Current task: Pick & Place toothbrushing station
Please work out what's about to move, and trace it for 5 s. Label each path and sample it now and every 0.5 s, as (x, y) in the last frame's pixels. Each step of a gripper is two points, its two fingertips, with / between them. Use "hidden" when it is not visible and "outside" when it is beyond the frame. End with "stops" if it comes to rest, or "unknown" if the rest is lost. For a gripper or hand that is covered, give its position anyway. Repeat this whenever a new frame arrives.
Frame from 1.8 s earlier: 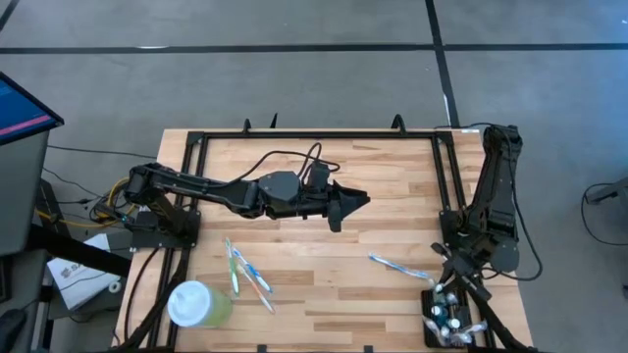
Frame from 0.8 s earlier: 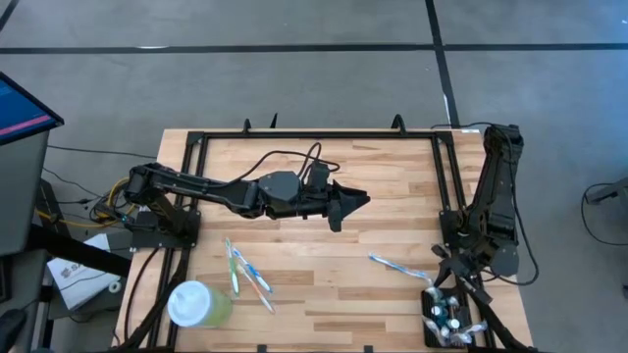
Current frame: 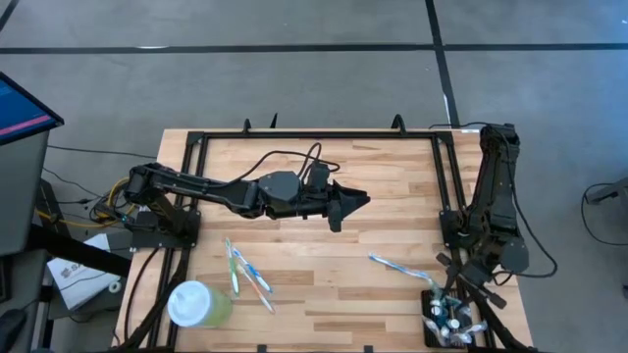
robot's left gripper: (367, 194)/(370, 198) (367, 194)/(370, 199) (367, 194)/(370, 199) (360, 206)/(363, 210) (338, 226)/(340, 230) (330, 228)/(332, 232) (321, 228)/(323, 233) (307, 238)/(309, 242) (275, 256)/(275, 256) (256, 266)/(256, 266) (246, 272)/(246, 272)
robot's right gripper: (454, 311)/(441, 300) (453, 304)/(445, 297) (451, 278)/(443, 271) (431, 255)/(425, 250) (403, 244)/(400, 240) (382, 245)/(382, 242) (373, 239)/(374, 234) (401, 251)/(402, 250) (391, 240)/(392, 239) (388, 237)/(388, 237) (376, 235)/(376, 235)

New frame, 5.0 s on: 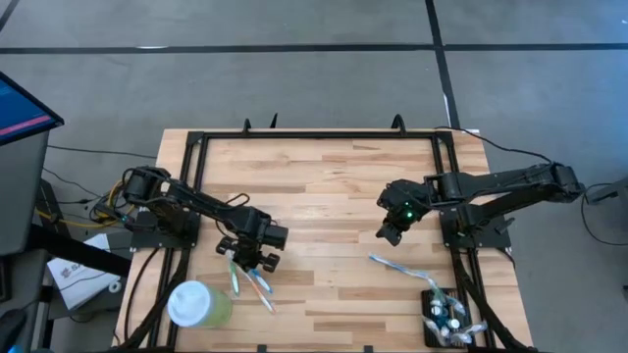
blue toothbrush: (252, 270) (268, 267) (279, 263) (282, 260) (283, 257) (288, 252) (311, 244) (332, 228) (341, 213) (344, 206) (345, 205)
orange toothbrush: (256, 288) (265, 281) (271, 276) (272, 276) (269, 274) (258, 269) (250, 268) stops
robot's left gripper: (246, 272)/(246, 272) (248, 266)/(248, 267) (274, 245)/(274, 245) (274, 247)/(284, 250) (279, 253)/(288, 259) (286, 253)/(286, 253) (311, 241)/(311, 241) (333, 230)/(333, 230) (340, 207)/(340, 207) (343, 205)/(343, 205) (344, 204)/(344, 204)
robot's right gripper: (376, 235)/(376, 235) (375, 236)/(375, 236) (371, 234)/(371, 234) (371, 232)/(371, 232) (371, 232)/(371, 232) (371, 233)/(371, 233) (364, 237)/(364, 237) (357, 237)/(355, 232) (358, 221)/(355, 215) (355, 201)/(352, 194) (346, 195)/(345, 188)

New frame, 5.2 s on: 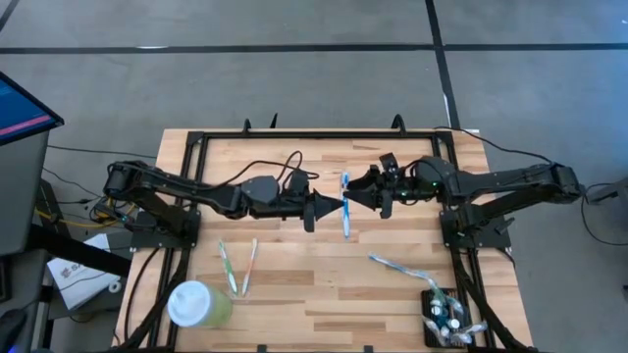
blue toothbrush: (345, 205) (346, 203) (346, 206) (357, 214) (388, 236) (431, 250) (444, 264) (448, 278) (452, 293) (458, 292) (465, 292)
robot's left gripper: (344, 203)/(344, 203) (344, 200)/(344, 200) (344, 204)/(344, 205) (343, 206)/(345, 212) (344, 214)/(342, 229) (343, 209)/(344, 219) stops
robot's right gripper: (343, 194)/(342, 186) (343, 192)/(342, 186) (343, 190)/(342, 189) (350, 197)/(350, 197) (380, 227)/(380, 227) (426, 240)/(426, 240) (443, 265)/(443, 265) (452, 275)/(452, 275) (451, 282)/(451, 281) (451, 282)/(451, 282) (476, 289)/(476, 289)

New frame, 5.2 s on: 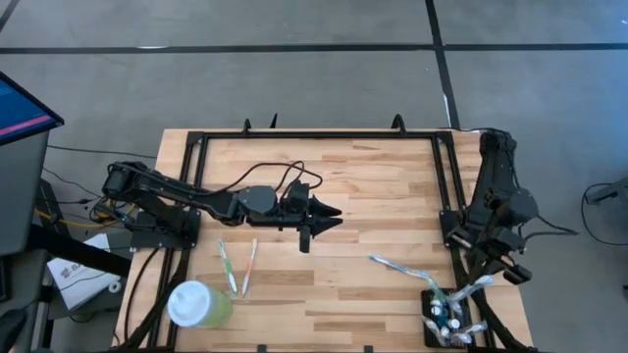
blue toothbrush: (467, 291) (464, 292) (462, 294) (461, 291) (460, 292) (458, 293) (455, 294) (451, 295) (449, 295) stops
robot's right gripper: (474, 287)/(474, 287) (463, 290)/(463, 290) (463, 291)/(463, 291) (468, 291)/(468, 291) (464, 291)/(464, 291) (457, 292)/(457, 292) (454, 293)/(453, 292) (451, 293)/(449, 293) (446, 292)/(444, 291) stops

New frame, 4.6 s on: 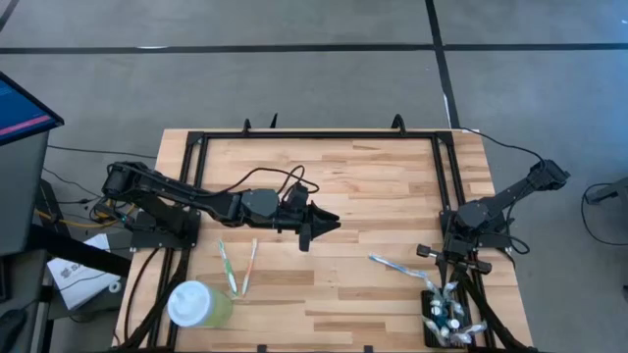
robot's right gripper: (444, 292)/(442, 291) (442, 290)/(439, 289) (437, 290)/(424, 283) (440, 290)/(429, 284) (448, 296)/(444, 294) (451, 301)/(450, 300) (449, 301)/(448, 301) (444, 300)/(444, 300) (446, 301)/(441, 298) (446, 301)/(433, 293) (455, 306)/(438, 298)

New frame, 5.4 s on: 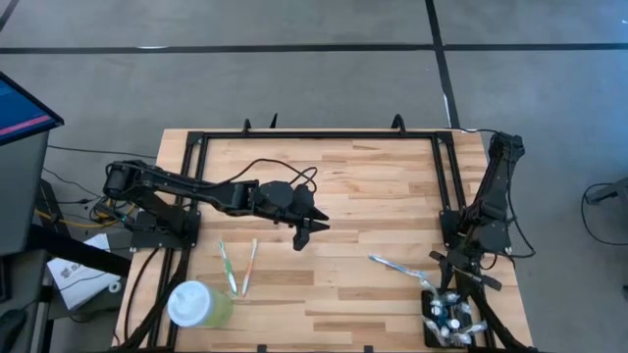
robot's left gripper: (328, 219)/(329, 227) (329, 220)/(330, 227) (330, 217)/(332, 223) (334, 213)/(337, 218) (335, 216)/(337, 222) (334, 219)/(336, 225) (334, 218)/(337, 224) (334, 217)/(337, 223) (335, 215)/(337, 221) (340, 214)/(341, 216) (368, 232)/(368, 234)
robot's right gripper: (456, 304)/(441, 295) (458, 290)/(447, 280) (465, 279)/(458, 273) (451, 296)/(451, 296) (449, 302)/(449, 302) (451, 298)/(451, 298) (455, 298)/(455, 298) (458, 304)/(458, 304) (454, 293)/(454, 293) (443, 259)/(443, 259) (426, 227)/(426, 227)

